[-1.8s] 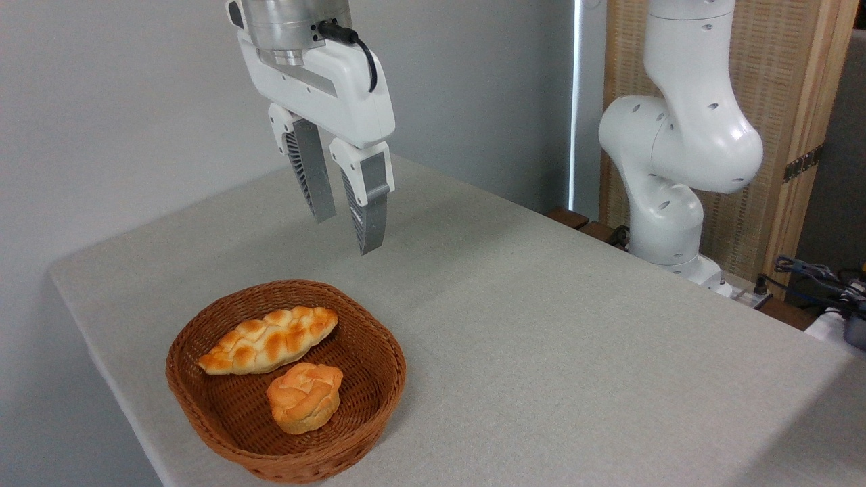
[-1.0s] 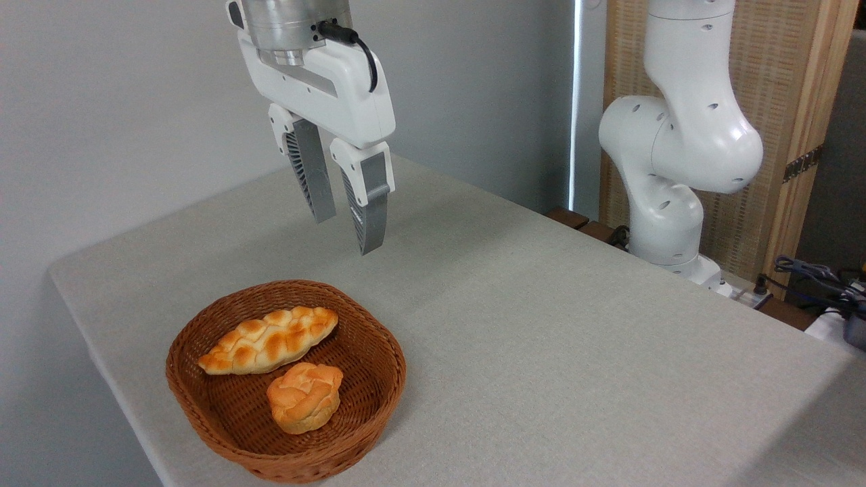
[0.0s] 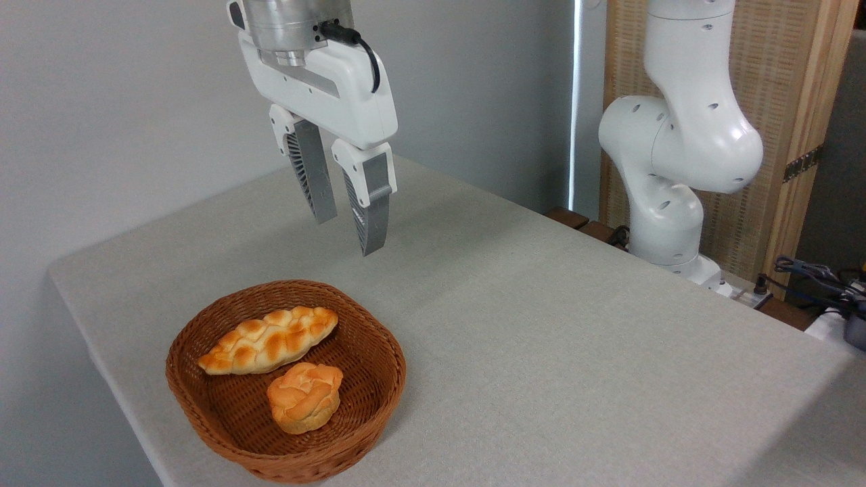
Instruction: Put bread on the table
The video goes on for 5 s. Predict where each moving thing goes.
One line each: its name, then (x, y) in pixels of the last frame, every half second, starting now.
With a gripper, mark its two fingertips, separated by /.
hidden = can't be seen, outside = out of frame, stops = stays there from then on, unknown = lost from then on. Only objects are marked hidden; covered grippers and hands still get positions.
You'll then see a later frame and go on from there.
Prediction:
robot gripper: (326, 219)/(372, 252) (309, 222)/(352, 256) (272, 241)/(314, 277) (267, 269)/(303, 309) (264, 283)/(294, 327) (264, 279)/(290, 325) (261, 293)/(289, 340) (268, 307)/(296, 354) (273, 320)/(299, 364) (272, 322)/(294, 364) (274, 323)/(288, 358)

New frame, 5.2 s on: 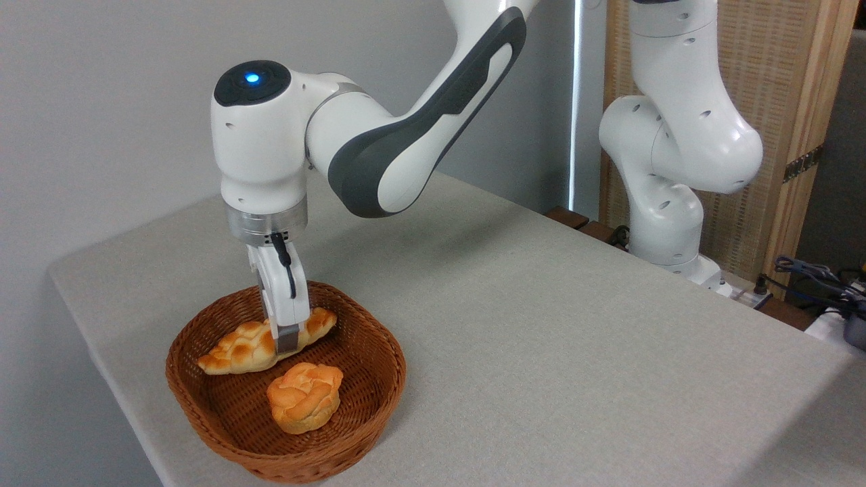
long braided bread loaf: (267, 341) (264, 337) (252, 304) (320, 272) (384, 259) (401, 255) (416, 262) (434, 276) (442, 291) stops
robot gripper: (275, 326)/(286, 353) (269, 318)/(280, 342) (257, 285)/(275, 310) (326, 252)/(346, 275) (387, 238)/(412, 260) (402, 236)/(429, 257) (407, 237)/(439, 262) (405, 236)/(446, 269) (403, 234)/(448, 271) (373, 209)/(415, 247) (355, 203)/(398, 238)

